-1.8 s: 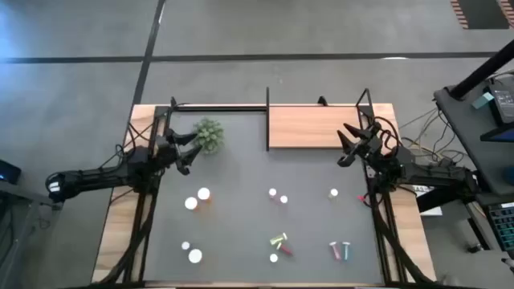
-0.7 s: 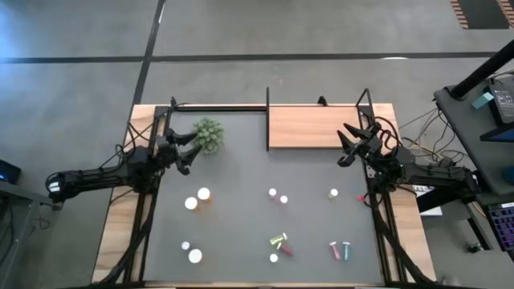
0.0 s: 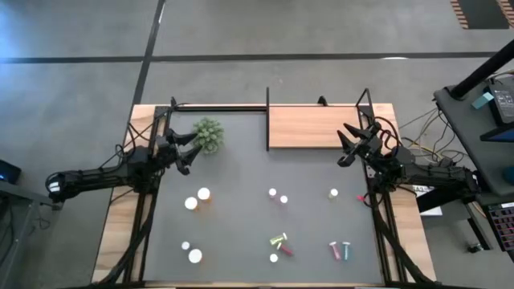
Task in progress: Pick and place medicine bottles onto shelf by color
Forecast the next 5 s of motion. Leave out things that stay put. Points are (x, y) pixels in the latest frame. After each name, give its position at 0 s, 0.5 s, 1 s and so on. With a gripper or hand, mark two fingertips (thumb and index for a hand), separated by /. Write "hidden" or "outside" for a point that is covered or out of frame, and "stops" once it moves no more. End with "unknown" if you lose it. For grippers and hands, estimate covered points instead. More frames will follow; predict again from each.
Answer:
robot's right gripper: (330, 133)/(335, 127) (330, 133)/(335, 127) (330, 133)/(335, 127) (331, 132)/(334, 128) (332, 131)/(334, 129) (334, 130)/(334, 129) (328, 129)/(331, 127) (326, 138)/(332, 136) (332, 150)/(339, 148) (330, 163)/(338, 162) (330, 178)/(338, 178)

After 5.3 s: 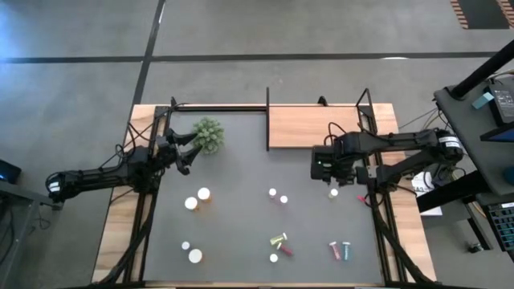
yellow bottle with white cap: (333, 194) (333, 194) (333, 194) (333, 193) (333, 193) (332, 193) (328, 188) (323, 171) (322, 151) (329, 135) (337, 119)
robot's right gripper: (329, 186)/(339, 187) (330, 193)/(341, 196) (328, 193)/(341, 196) (325, 194)/(338, 195) (326, 193)/(337, 194) (328, 193)/(335, 194) (324, 187)/(329, 189) (321, 170)/(327, 173) (319, 150)/(324, 153) (328, 129)/(333, 132) (336, 117)/(340, 121)

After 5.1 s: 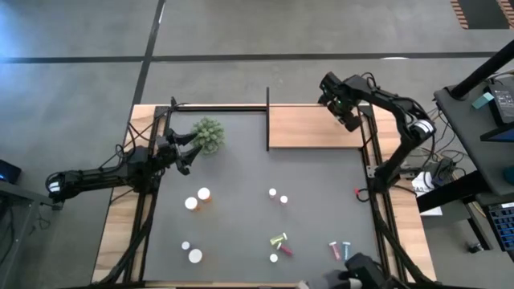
gloved human hand: (350, 284)/(347, 273) (354, 277)/(353, 264) (356, 272)/(355, 259) (356, 269)/(354, 256) (354, 268)/(352, 255) (351, 274)/(349, 260) (349, 278)/(347, 263) outside outside outside outside
robot's right gripper: (336, 116)/(340, 120) (338, 113)/(341, 117) (342, 110)/(345, 115) (342, 110)/(345, 115) (341, 109)/(345, 114) (341, 105)/(348, 115) (336, 104)/(347, 117) (326, 113)/(340, 125) (310, 149)/(330, 153) (309, 171)/(330, 169) (299, 196)/(318, 193)

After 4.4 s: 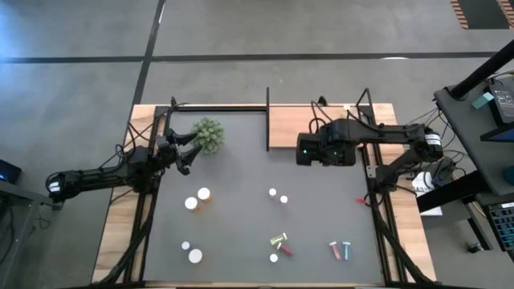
pink bottle with white cap: (284, 201) hidden hidden hidden hidden hidden hidden hidden hidden (319, 122) (329, 112)
robot's right gripper: (309, 166)/(330, 165) (302, 194)/(321, 191) (285, 205)/(303, 197) (280, 206)/(295, 195) (280, 202)/(292, 193) (280, 201)/(287, 195) (280, 200)/(285, 197) (284, 192)/(289, 189) (303, 143)/(309, 142) (320, 120)/(326, 121) (328, 111)/(332, 114)

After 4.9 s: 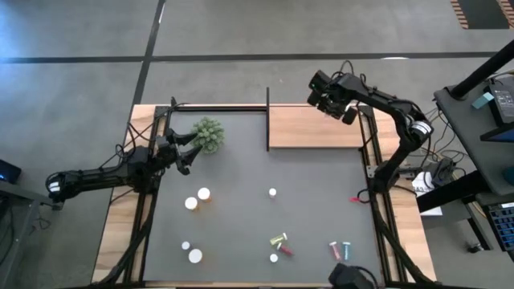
robot's right gripper: (326, 112)/(331, 115) (331, 111)/(335, 115) (331, 110)/(334, 114) (330, 107)/(333, 111) (331, 106)/(334, 111) (330, 106)/(335, 112) (329, 103)/(338, 113) (329, 110)/(344, 119) (326, 150)/(345, 151) (330, 197)/(350, 200) (336, 222)/(356, 225)

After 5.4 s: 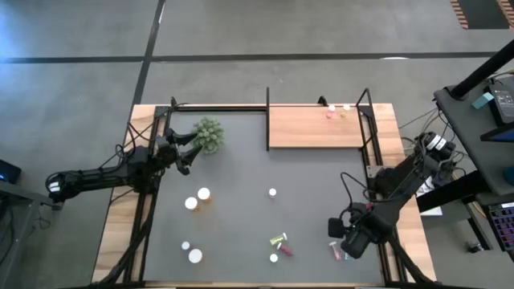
robot's right gripper: (341, 235)/(360, 237) (339, 244)/(357, 247) (337, 252)/(355, 255) (340, 252)/(359, 254) (340, 255)/(359, 256) (340, 254)/(359, 255) (340, 246)/(358, 248) (338, 246)/(356, 248) (339, 246)/(354, 248) (343, 246)/(350, 247) (343, 247)/(350, 248)

